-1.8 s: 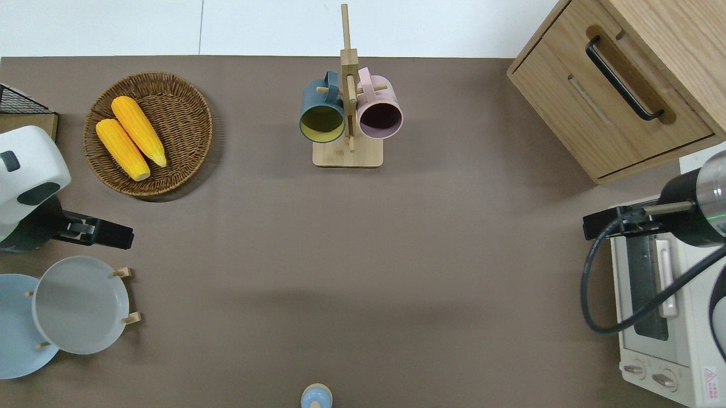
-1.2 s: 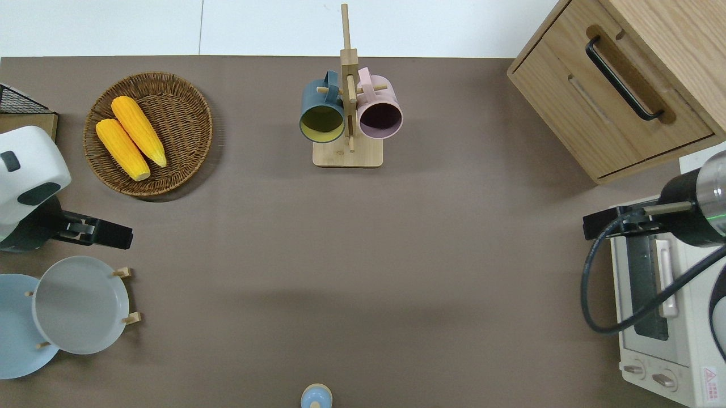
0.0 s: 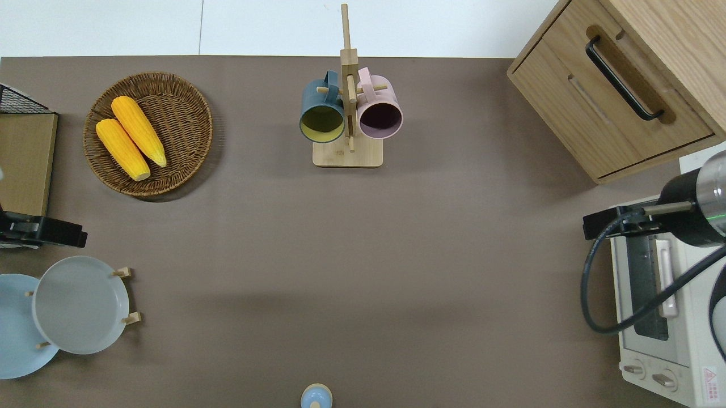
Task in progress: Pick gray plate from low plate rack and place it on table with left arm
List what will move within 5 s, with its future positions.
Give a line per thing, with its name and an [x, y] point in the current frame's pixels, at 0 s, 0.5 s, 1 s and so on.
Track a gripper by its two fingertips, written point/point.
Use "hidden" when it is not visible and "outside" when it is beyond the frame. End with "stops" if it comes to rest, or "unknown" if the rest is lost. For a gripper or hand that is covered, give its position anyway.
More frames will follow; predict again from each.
robot's left gripper: [82, 241]/[22, 236] [35, 248]/outside [28, 258]/outside [41, 268]/outside [50, 284]/outside [57, 291]/[5, 290] [71, 295]/[21, 294] [73, 298]/[38, 297] [62, 297]/[55, 297] [60, 296]/[54, 296] [43, 297]/[37, 297]

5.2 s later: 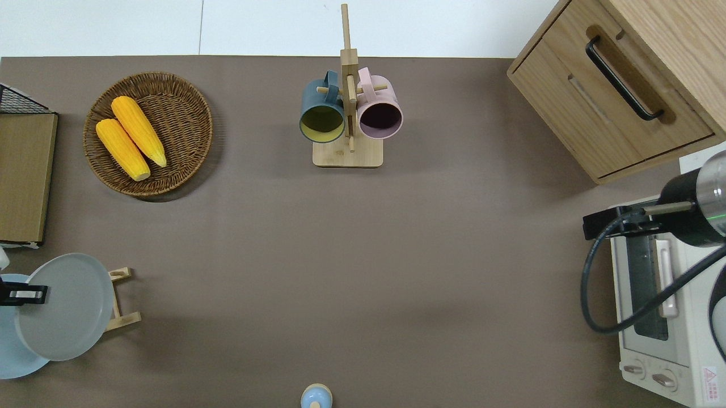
gray plate: [65, 307] [43, 308] [48, 311] [70, 309] [90, 314] [126, 316] [140, 321] [152, 315] [171, 311] [185, 309] [198, 307]
robot's left gripper: [31, 295]/[25, 295] [18, 296]/[10, 297] [21, 298]/[14, 299] [47, 298]/[40, 299] [64, 304]/[59, 306] [103, 304]/[99, 306] [118, 308]/[115, 309] [132, 303]/[128, 304] [152, 300]/[149, 300] [170, 298]/[167, 299] [181, 298]/[177, 299]

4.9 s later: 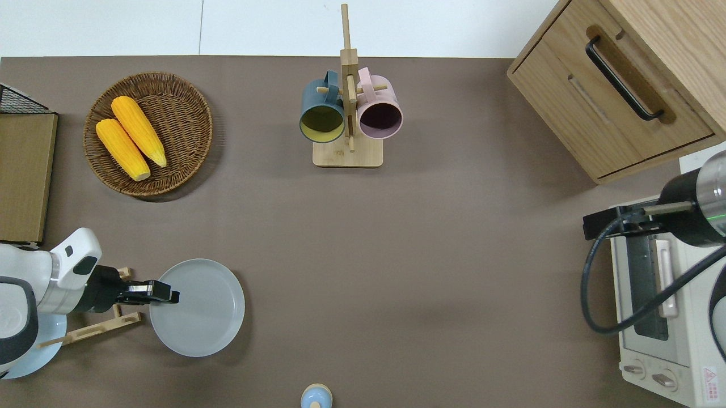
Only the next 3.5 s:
gray plate: [197, 307] [200, 307] [203, 305] [213, 301] [221, 300] stops
robot's left gripper: [179, 298]/[176, 299] [183, 298]/[180, 299] [186, 298]/[179, 299] [192, 293]/[163, 295] [171, 276]/[137, 278] [139, 253]/[93, 252] [107, 252]/[52, 248] [104, 261]/[43, 251]

